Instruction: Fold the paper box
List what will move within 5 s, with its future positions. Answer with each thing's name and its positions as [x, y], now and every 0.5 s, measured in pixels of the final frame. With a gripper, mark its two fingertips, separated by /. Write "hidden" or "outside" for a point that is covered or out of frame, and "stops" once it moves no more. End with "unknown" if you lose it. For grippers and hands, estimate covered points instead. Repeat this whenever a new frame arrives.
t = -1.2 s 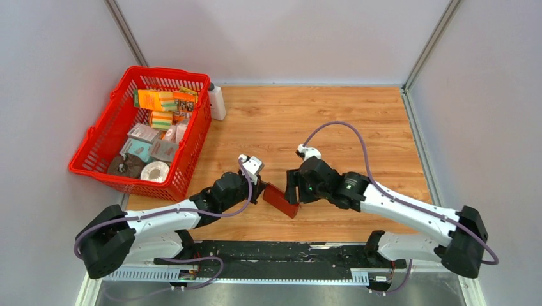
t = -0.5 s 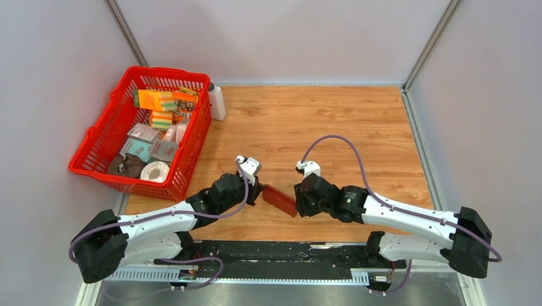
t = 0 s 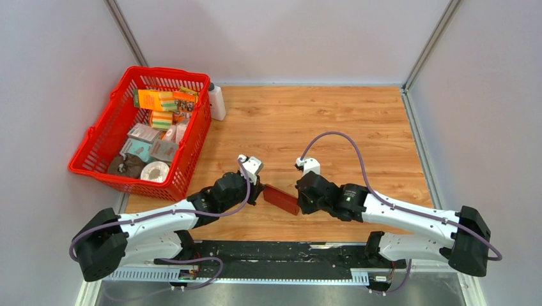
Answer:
red paper box: [281, 199] [281, 201] [283, 201] [284, 202] [284, 202] [285, 203] [284, 207] [283, 210] [285, 210] stops
robot's left gripper: [265, 187]/[265, 187] [265, 187]/[265, 187] [267, 188]/[267, 188] [268, 187]/[268, 187] [268, 188]/[268, 188] [269, 189]/[269, 189] [269, 192]/[269, 192] [269, 195]/[269, 195] stops
robot's right gripper: [299, 203]/[299, 203] [298, 204]/[298, 204] [301, 202]/[301, 202] [301, 199]/[301, 199] [301, 198]/[301, 198] [302, 199]/[302, 199] [300, 212]/[300, 212] [295, 214]/[305, 216] [292, 206]/[307, 212] [292, 207]/[304, 225] [294, 202]/[300, 221]

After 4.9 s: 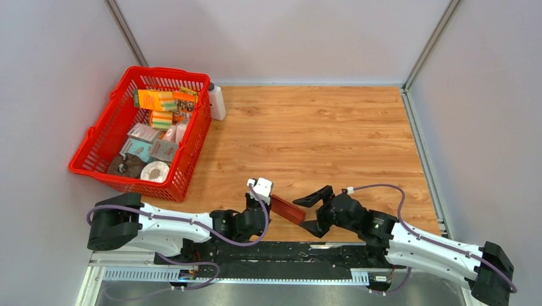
red paper box: [288, 210] [288, 206] [287, 204] [288, 201] [291, 195] [291, 187] [291, 184] [292, 187] [291, 184] [283, 183] [277, 187]
robot's left gripper: [271, 197]/[271, 197] [271, 198]/[271, 198] [267, 205]/[273, 208] [258, 194]/[265, 197] [276, 195]/[279, 196] [265, 206]/[269, 208] [279, 186]/[282, 187] [286, 203]/[287, 203] [284, 197]/[285, 197] [269, 210]/[274, 211] [235, 193]/[241, 197]
robot's right gripper: [294, 203]/[300, 223] [295, 202]/[298, 215] [295, 202]/[297, 208] [296, 200]/[296, 203] [299, 199]/[299, 199] [307, 205]/[313, 212] [294, 170]/[313, 172] [288, 171]/[301, 173] [292, 175]/[300, 176] [270, 194]/[279, 194] [296, 182]/[318, 179]

